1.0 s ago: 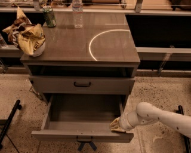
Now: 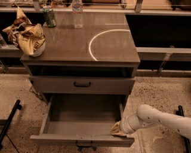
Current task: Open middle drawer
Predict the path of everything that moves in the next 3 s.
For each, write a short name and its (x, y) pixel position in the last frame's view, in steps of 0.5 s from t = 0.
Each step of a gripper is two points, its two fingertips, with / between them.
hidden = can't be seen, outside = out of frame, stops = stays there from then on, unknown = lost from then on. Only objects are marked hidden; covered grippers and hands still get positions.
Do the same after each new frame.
robot gripper: (111, 131)/(112, 134) (112, 131)/(112, 134) (112, 127)/(113, 130) (112, 124)/(112, 127) (111, 124)/(112, 127) (110, 123)/(111, 129) (108, 118)/(109, 133)

